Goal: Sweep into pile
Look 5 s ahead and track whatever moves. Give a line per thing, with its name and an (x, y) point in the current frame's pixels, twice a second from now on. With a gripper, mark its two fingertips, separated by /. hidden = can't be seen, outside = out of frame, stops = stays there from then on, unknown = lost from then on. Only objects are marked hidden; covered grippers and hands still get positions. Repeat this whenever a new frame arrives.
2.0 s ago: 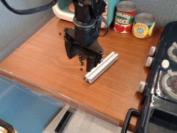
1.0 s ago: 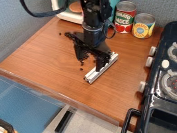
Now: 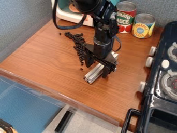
silver aluminum bar: (101, 68) (104, 68) (106, 61) (93, 52) (72, 45) (55, 34) (51, 26) (50, 20) (54, 15) (61, 17) (63, 21)
black robot gripper: (88, 67)/(104, 77) (95, 70)/(105, 77) (99, 64)/(109, 68) (88, 58)/(100, 57) (69, 53)/(80, 47) (55, 41)/(61, 32) (53, 32)/(57, 24) (53, 25)/(55, 18) (56, 21)/(59, 15) (63, 23)/(65, 17) (66, 27)/(67, 20)

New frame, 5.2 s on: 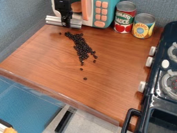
silver aluminum bar: (64, 22) (63, 25) (65, 26) (67, 28) (72, 31) (78, 35) (84, 39) (86, 44) (88, 49) (90, 52) (93, 50)
black beans: (81, 47) (81, 47) (81, 47) (81, 47) (82, 48) (82, 49) (83, 51) (84, 54) (85, 58) (87, 61) (87, 63)
black robot gripper: (67, 28)/(68, 21) (66, 30)/(67, 24) (68, 32)/(69, 26) (70, 34)/(70, 27) (75, 37)/(75, 31) (81, 42)/(82, 35) (87, 46)/(88, 39) (90, 51)/(90, 44) (92, 57)/(93, 48) (94, 60)/(94, 52) (95, 57)/(97, 50)

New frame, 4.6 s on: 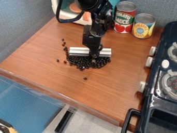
silver aluminum bar: (90, 52) (93, 49) (87, 40) (78, 35) (70, 30) (67, 31) (68, 35) (70, 39) (75, 44) (81, 48) (85, 51)
black robot gripper: (94, 60)/(95, 52) (96, 57)/(97, 49) (90, 47)/(91, 40) (81, 42)/(82, 35) (73, 36)/(73, 30) (70, 37)/(71, 30) (72, 41)/(72, 34) (74, 45)/(74, 38) (79, 50)/(79, 43) (84, 55)/(85, 48) (89, 58)/(89, 50)

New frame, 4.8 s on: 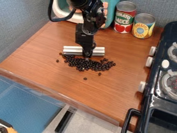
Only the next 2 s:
silver aluminum bar: (84, 51) (88, 50) (88, 47) (82, 42) (81, 41)
black robot gripper: (87, 59)/(88, 51) (91, 57)/(92, 50) (91, 53)/(92, 47) (84, 48)/(86, 42) (82, 49)/(85, 39)

